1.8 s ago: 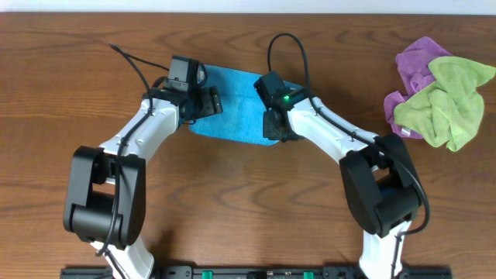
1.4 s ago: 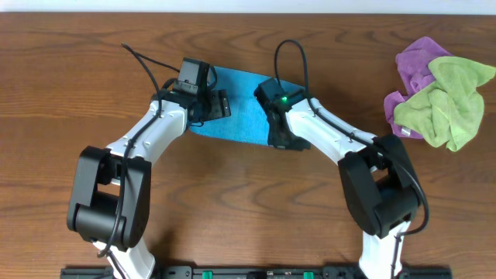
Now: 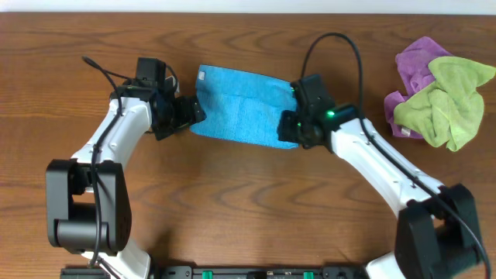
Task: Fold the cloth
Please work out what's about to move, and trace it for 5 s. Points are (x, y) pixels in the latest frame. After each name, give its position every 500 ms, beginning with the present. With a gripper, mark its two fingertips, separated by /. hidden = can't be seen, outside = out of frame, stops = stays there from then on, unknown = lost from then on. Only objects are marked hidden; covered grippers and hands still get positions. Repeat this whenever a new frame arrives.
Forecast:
blue cloth: (248, 106) (248, 106) (248, 106) (248, 107) (248, 112) (247, 116) (246, 118) (245, 119) (235, 102) (238, 85) (236, 95)
robot's left gripper: (179, 127)/(205, 115) (185, 131)/(209, 120) (187, 128)/(209, 116) (197, 120)/(210, 111) (208, 121)/(208, 121) (206, 134)/(206, 134) (205, 136)/(206, 135) (207, 137)/(207, 136) (193, 90)/(193, 89) (189, 67)/(189, 67) (186, 114)/(187, 114)
robot's right gripper: (280, 130)/(295, 133) (293, 133)/(306, 136) (290, 134)/(303, 137) (288, 137)/(301, 141) (292, 145)/(309, 150) (295, 142)/(312, 149) (288, 136)/(303, 144) (283, 129)/(283, 129) (279, 86)/(279, 86) (285, 64)/(285, 64) (288, 113)/(288, 113)

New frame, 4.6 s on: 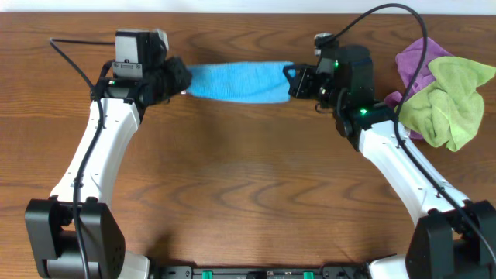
blue cloth: (239, 81) (236, 99) (233, 116) (231, 128) (231, 119) (231, 111) (230, 110) (229, 109) (227, 104) stops
robot's left gripper: (189, 79)/(189, 78) (186, 123)/(187, 123) (188, 170)/(189, 170) (189, 157)/(190, 157) (187, 122)/(188, 122) (185, 106)/(185, 105) (186, 105)/(187, 105) (184, 98)/(185, 98) (181, 89)/(182, 89) (162, 99)/(186, 83) (168, 77)/(178, 71)
robot's right gripper: (284, 71)/(284, 71) (289, 123)/(289, 123) (288, 151)/(288, 151) (287, 132)/(287, 132) (287, 105)/(287, 105) (285, 92)/(285, 92) (283, 99)/(283, 99) (282, 97)/(282, 97) (279, 93)/(279, 93) (274, 99)/(296, 97) (269, 90)/(303, 91)

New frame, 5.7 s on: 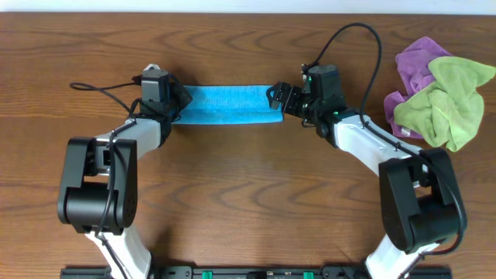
blue cloth: (226, 105) (226, 105) (226, 105) (226, 105) (225, 104) (222, 104) (215, 103) (206, 104) (201, 105) (199, 107) (195, 109)
robot's left gripper: (181, 90)/(182, 90) (182, 96)/(182, 96) (182, 97)/(182, 96) (182, 97)/(183, 96) (183, 97)/(183, 96) (184, 97)/(184, 97) (186, 98)/(187, 97) (188, 98)/(188, 98) (183, 91)/(184, 90) (151, 86)/(152, 85) (142, 88)/(142, 88)
robot's right gripper: (268, 91)/(295, 101) (266, 96)/(293, 106) (263, 98)/(286, 108) (257, 97)/(277, 105) (258, 100)/(260, 101) (259, 98)/(259, 98) (232, 88)/(232, 88) (204, 96)/(204, 96) (198, 100)/(198, 100) (191, 101)/(191, 101) (160, 110)/(175, 100)

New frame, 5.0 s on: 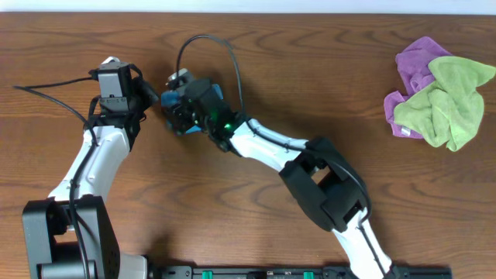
blue cloth: (195, 109) (196, 109) (196, 109) (196, 109) (196, 109) (196, 109) (196, 109) (199, 106) (162, 61) (130, 48) (129, 64)
robot's left gripper: (142, 88)/(142, 88) (130, 94)/(147, 81) (140, 97)/(164, 79) (149, 109)/(172, 90) (153, 118)/(175, 98) (156, 127)/(178, 106) (169, 132)/(189, 111) (186, 113)/(186, 113) (155, 57)/(156, 57) (127, 41)/(127, 40) (126, 58)/(130, 53)
robot's right gripper: (160, 110)/(175, 100) (167, 109)/(194, 94) (211, 92)/(246, 79) (274, 115)/(310, 99) (313, 164)/(351, 156) (318, 176)/(356, 172) (319, 180)/(356, 177) stops

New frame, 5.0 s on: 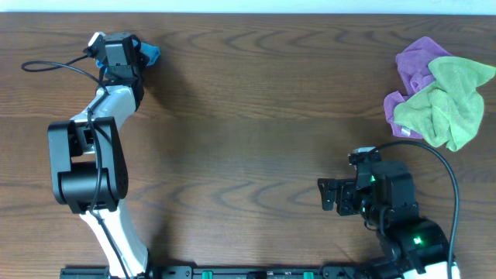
robot's left gripper: (126, 58)/(130, 53) (118, 77)/(138, 53) (103, 68)/(127, 42) (100, 84)/(134, 63) (77, 152)/(119, 130) (75, 199)/(119, 177) (97, 192)/(133, 174) (110, 194)/(145, 180) (113, 200)/(151, 190) (115, 204)/(154, 199) (116, 206)/(155, 203)

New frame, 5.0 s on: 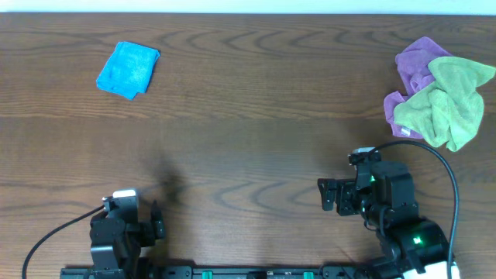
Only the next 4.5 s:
robot's right gripper: (319, 181)/(356, 178) (319, 181)/(356, 178) (326, 186)/(365, 184) (345, 194)/(384, 198) (349, 195)/(390, 197) (346, 197)/(386, 197) stops

